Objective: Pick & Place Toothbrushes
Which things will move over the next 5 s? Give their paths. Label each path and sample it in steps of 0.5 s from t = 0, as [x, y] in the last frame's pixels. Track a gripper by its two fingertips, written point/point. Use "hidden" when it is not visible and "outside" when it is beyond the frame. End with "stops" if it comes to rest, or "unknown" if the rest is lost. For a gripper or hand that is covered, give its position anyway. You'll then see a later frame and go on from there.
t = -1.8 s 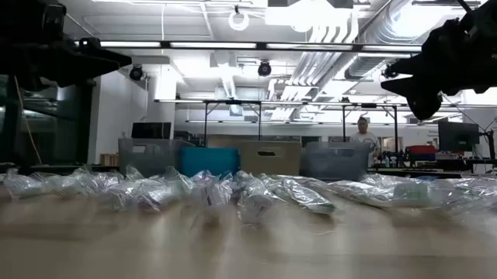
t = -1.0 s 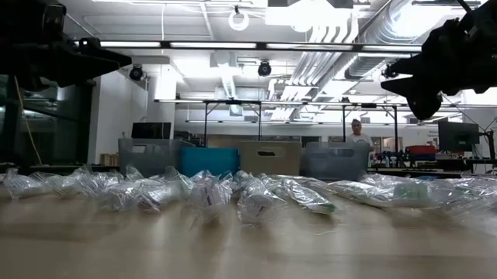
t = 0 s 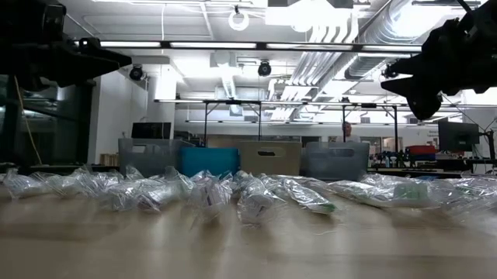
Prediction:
robot's left gripper: [131, 69]/[117, 75] [131, 69]/[117, 75] [131, 69]/[117, 74] [130, 58]/[117, 62] [140, 59]/[122, 64] [146, 69]/[123, 62] [54, 111]/[50, 94] [15, 122]/[17, 118] [3, 136]/[4, 140] [7, 149]/[9, 153] outside

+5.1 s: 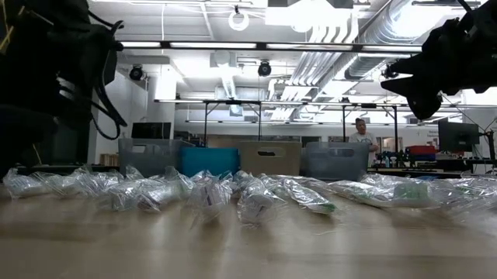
blue toothbrush in clear wrapper: [8, 177] [8, 177] [9, 175] [39, 137] [101, 98] [166, 84] [164, 128] [166, 144] hidden hidden hidden
robot's left gripper: outside outside outside [55, 131]/[56, 130] [153, 77]/[153, 77] [181, 77]/[179, 77] [173, 124]/[171, 124] [173, 138]/[171, 138] [168, 141]/[166, 141] [174, 140]/[163, 141] [179, 131]/[166, 133]

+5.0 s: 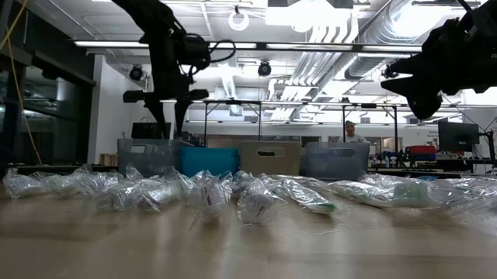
toothbrush in clear wrapper: [30, 184] [30, 184] [30, 184] [30, 184] [30, 184] [30, 184] [30, 184] [30, 184] [25, 185] [34, 173] [77, 142]
robot's left gripper: [179, 131]/[166, 133] [149, 117]/[135, 113] [130, 105]/[110, 100] [120, 99]/[97, 93] [121, 96]/[97, 90] [62, 129]/[33, 121] [74, 160]/[45, 158] [80, 175]/[51, 176] [61, 185]/[38, 185] [52, 184]/[47, 184] [112, 125]/[110, 126]

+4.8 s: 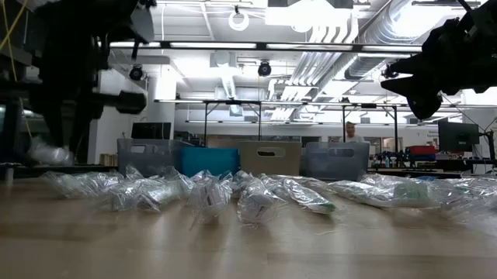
toothbrush in clear wrapper: [51, 153] [116, 125] [180, 96] [170, 122] [159, 147] hidden hidden hidden hidden hidden hidden
robot's left gripper: [69, 155]/[67, 155] [167, 96]/[166, 96] [177, 99]/[176, 99] [165, 129]/[164, 130] [162, 145]/[161, 145] [166, 146]/[156, 147] [167, 128]/[152, 129] [148, 117]/[127, 114] [118, 145]/[90, 141] [103, 175]/[73, 174] [91, 181]/[85, 181]

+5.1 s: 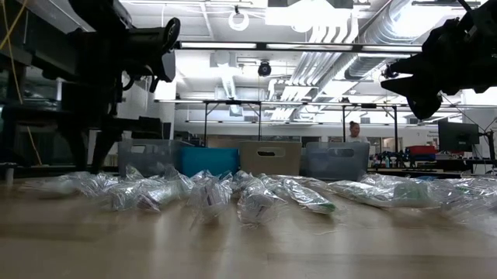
green toothbrush in clear wrapper: [59, 184] [123, 112] [170, 95] [204, 114] [214, 126] [217, 137] [215, 143] [214, 145] hidden hidden hidden
robot's left gripper: [87, 181]/[84, 181] [101, 129]/[99, 129] [198, 93]/[197, 93] [211, 114]/[210, 114] [210, 134]/[209, 135] [212, 136]/[211, 136] [211, 143]/[210, 144] [213, 143]/[208, 144] [212, 142]/[208, 144] [214, 143]/[210, 144] [218, 126]/[214, 128]

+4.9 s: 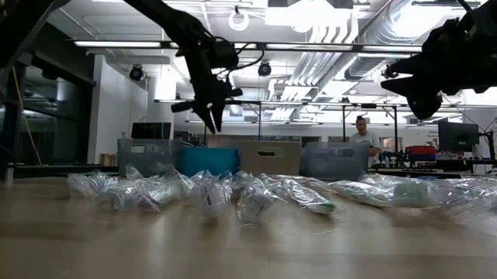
toothbrush in clear wrapper: [137, 176] [137, 176] [137, 176] [137, 176] [137, 176] [137, 176] [149, 167] [184, 129] [206, 114] [207, 131] [208, 146]
robot's left gripper: [218, 130]/[214, 131] [203, 122]/[191, 123] [183, 122]/[164, 117] [170, 136]/[147, 130] [160, 163]/[136, 158] [154, 174]/[129, 173] [146, 185]/[136, 185] [158, 145]/[157, 145] [221, 105]/[220, 105] [223, 127]/[222, 128] [214, 145]/[213, 145]

